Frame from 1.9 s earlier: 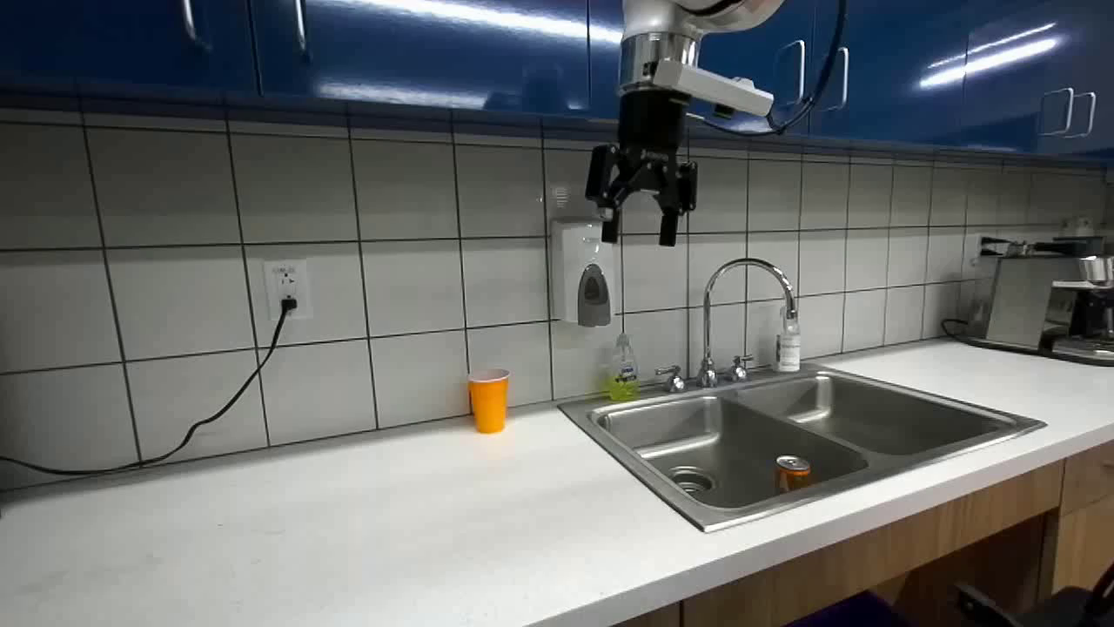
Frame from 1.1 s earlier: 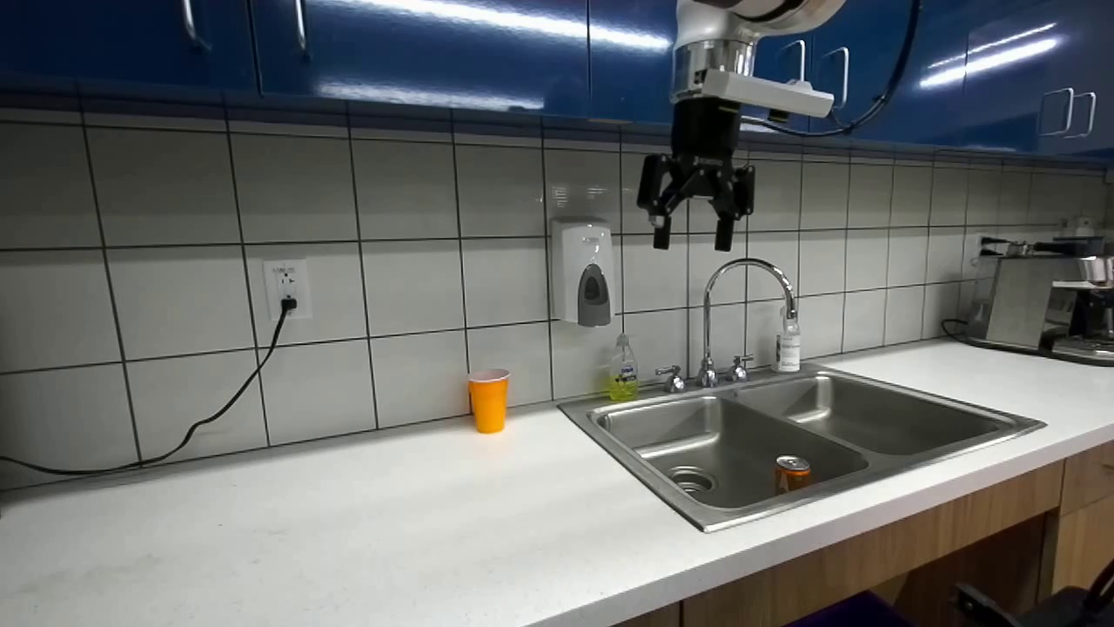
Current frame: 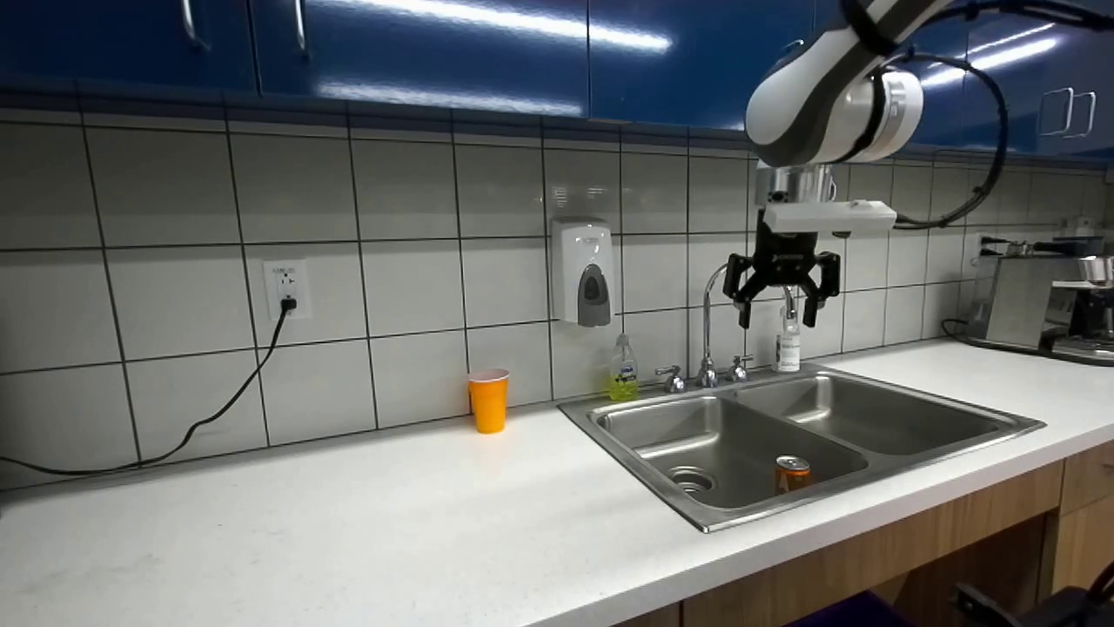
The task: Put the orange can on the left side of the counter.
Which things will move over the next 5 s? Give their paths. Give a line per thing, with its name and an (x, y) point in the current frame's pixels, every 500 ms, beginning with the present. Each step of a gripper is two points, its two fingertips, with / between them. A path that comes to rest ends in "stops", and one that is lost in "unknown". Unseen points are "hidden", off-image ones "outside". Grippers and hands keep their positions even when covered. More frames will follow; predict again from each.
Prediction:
gripper: (805, 324)/(747, 326) (803, 372)/(749, 372) (808, 400)/(755, 401) (806, 429)/(754, 427) (810, 445)/(758, 442) (821, 451)/(769, 449) (822, 460)/(771, 458) (822, 468)/(771, 467) stops

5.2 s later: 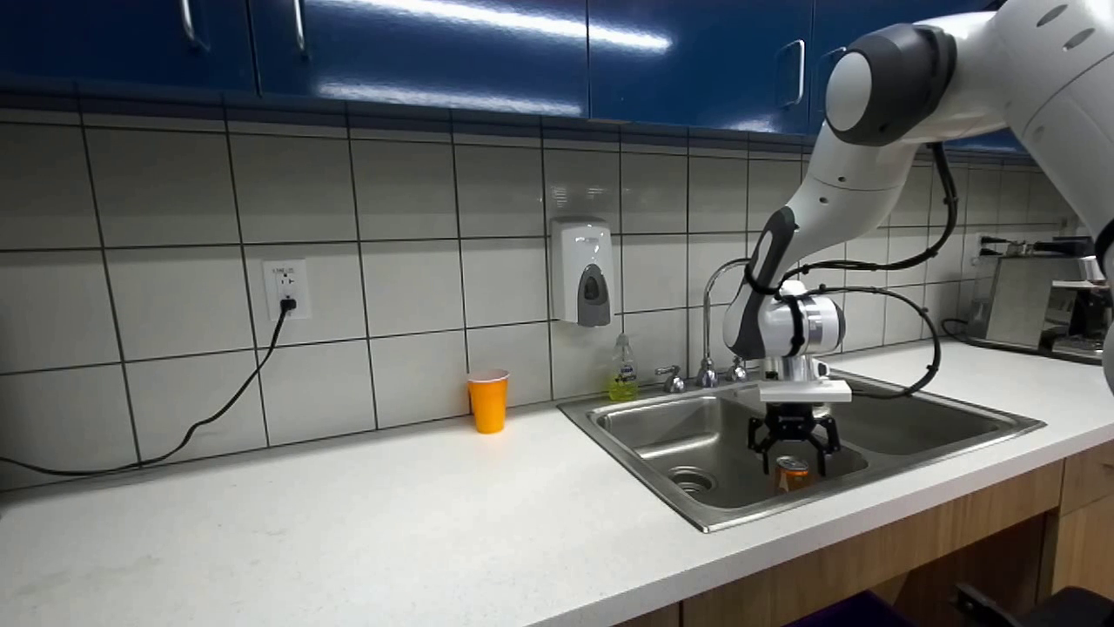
orange can: (792, 486) (792, 486) (792, 486) (778, 472) (755, 450) (732, 428) (684, 425) (631, 428) (582, 446) (550, 466) (536, 476)
gripper: (820, 474)/(769, 473) (819, 473)/(769, 473) (811, 477)/(777, 477) (800, 474)/(766, 474) (777, 443)/(743, 444) (756, 413)/(723, 416) (708, 387)/(675, 392) (651, 397)/(619, 406) (600, 419)/(569, 433) (566, 439)/(536, 454) (554, 451)/(524, 465)

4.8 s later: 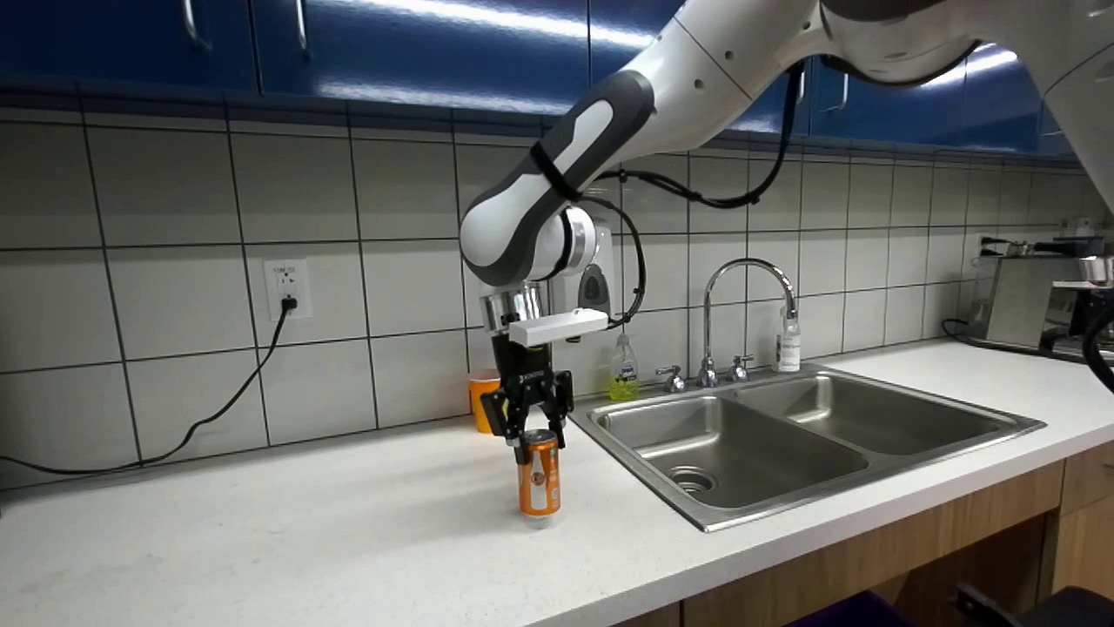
gripper: (556, 447)/(526, 461) (550, 457)/(520, 472) (552, 444)/(510, 464) (547, 396)/(500, 412) (581, 360)/(527, 373) (666, 344)/(607, 355) (744, 338)/(687, 345) (769, 332)/(712, 337) stops

